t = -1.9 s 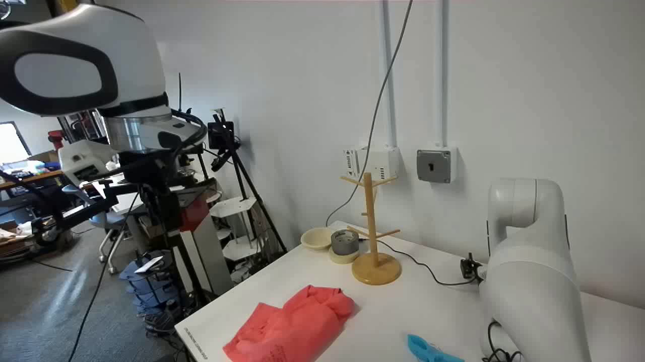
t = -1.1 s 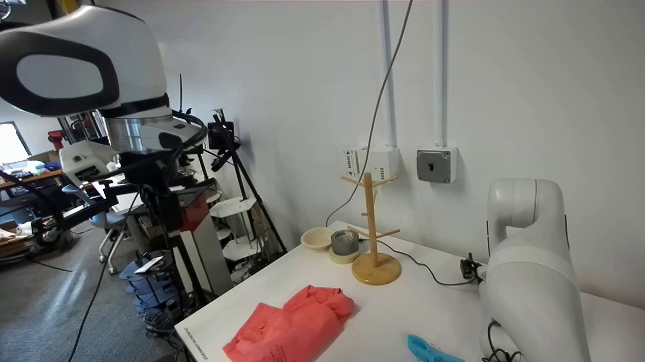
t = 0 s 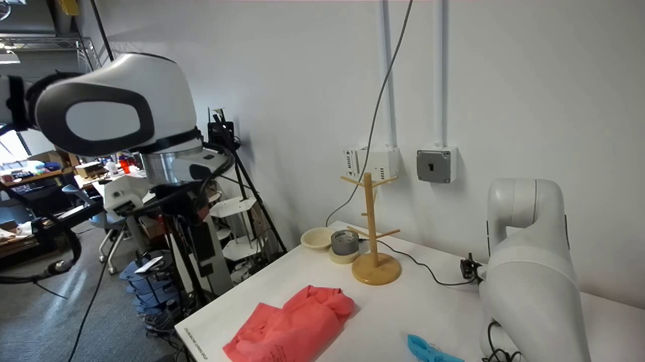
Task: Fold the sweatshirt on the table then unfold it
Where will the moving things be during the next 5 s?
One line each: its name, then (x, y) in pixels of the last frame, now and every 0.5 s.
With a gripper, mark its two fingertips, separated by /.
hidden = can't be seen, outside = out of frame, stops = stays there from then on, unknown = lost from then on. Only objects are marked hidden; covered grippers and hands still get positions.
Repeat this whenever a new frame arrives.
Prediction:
gripper: (208, 273)/(195, 253) (238, 297)/(224, 275) (239, 332)/(231, 305) (231, 345)/(221, 318) (238, 338)/(231, 309) (251, 338)/(252, 302) (239, 353)/(247, 315) outside/(257, 334) outside/(263, 338) outside/(263, 349) outside/(264, 353)

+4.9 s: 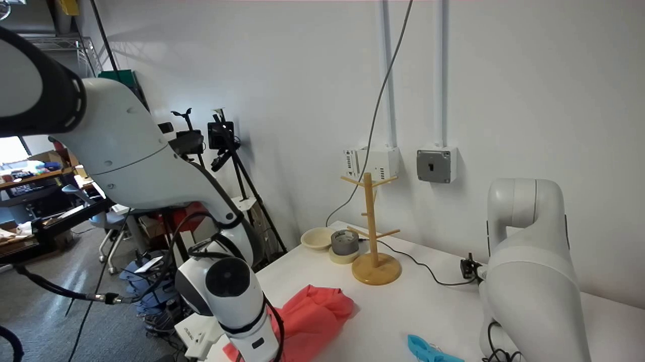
coral red sweatshirt: (292, 329) (287, 331) (272, 336) (274, 332) (276, 328) (261, 322) (259, 319) (253, 323) (247, 327) (261, 320) (267, 318)
gripper: outside/(264, 352) outside/(256, 357) outside outside/(238, 357) (244, 350)/(246, 344) (236, 324)/(238, 318) (239, 309)/(241, 304) (240, 323)/(243, 317) (232, 313)/(235, 308) (248, 304)/(251, 300) (263, 301)/(266, 297)

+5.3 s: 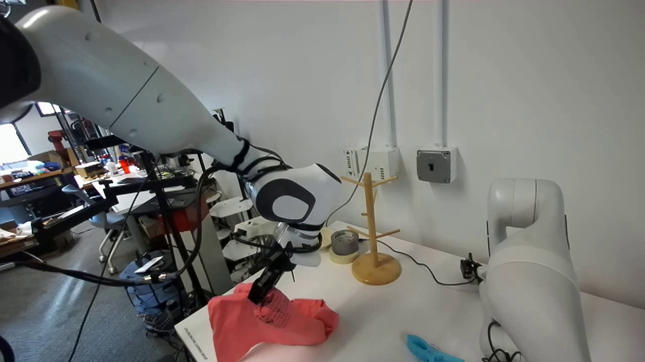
coral red sweatshirt: (266, 319) (264, 320) (275, 314) (295, 315) (305, 316) (316, 317) (328, 317) (341, 317) (339, 318) (337, 320) (335, 321)
gripper: (255, 307)/(259, 303) (251, 306)/(255, 304) (266, 296)/(269, 294) (288, 300)/(291, 298) (301, 301)/(304, 299) (319, 307)/(322, 305) (341, 308)/(343, 305) (346, 311)/(349, 300) (341, 314)/(343, 289) (324, 308)/(326, 283) (310, 299)/(311, 274)

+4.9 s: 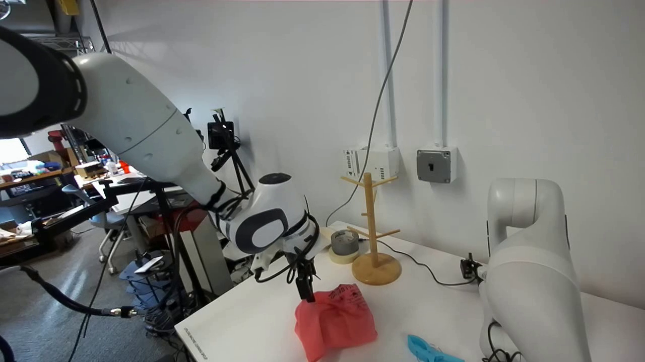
gripper: (312, 300)/(313, 275) (295, 298)/(291, 274) (273, 287)/(266, 267) (259, 276)/(251, 261) (259, 277)/(251, 261) (259, 277)/(251, 261) (259, 277)/(251, 262) (265, 282)/(257, 266) (285, 283)/(278, 265) (302, 293)/(299, 273) (319, 296)/(317, 277)

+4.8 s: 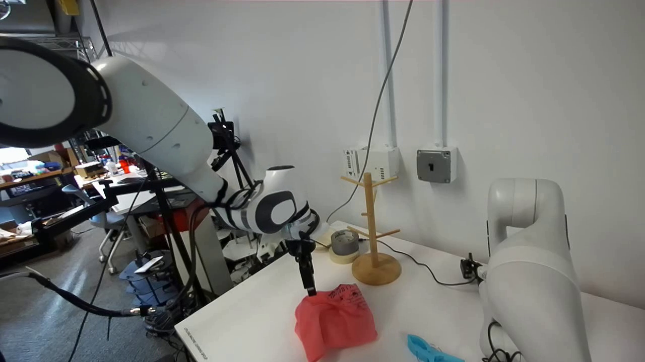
coral red sweatshirt: (335, 321) (335, 321) (335, 321) (335, 321) (333, 321) (332, 320) (330, 320) (338, 323) (348, 328) (353, 333) (353, 333)
gripper: (313, 294)/(311, 275) (326, 298)/(324, 280) (335, 301)/(333, 286) (338, 304)/(336, 296) (337, 294)/(336, 292) (330, 281)/(329, 279) (325, 296)/(325, 294) (344, 315)/(343, 313) (358, 331)/(357, 326) (356, 335)/(355, 324) (329, 315)/(328, 299)

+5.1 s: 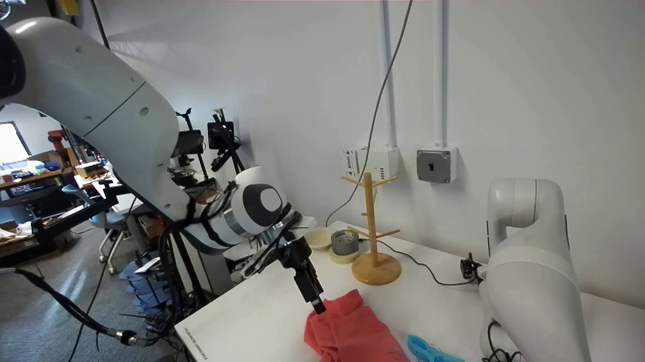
gripper: (323, 311)/(321, 294) (305, 319)/(305, 298) (311, 333)/(313, 308) (321, 348)/(327, 318) (332, 346)/(337, 323) (341, 343)/(342, 338) (335, 347)/(339, 331) (330, 350)/(337, 319) (336, 353)/(343, 322) (342, 353)/(346, 333) (345, 338)/(345, 337)

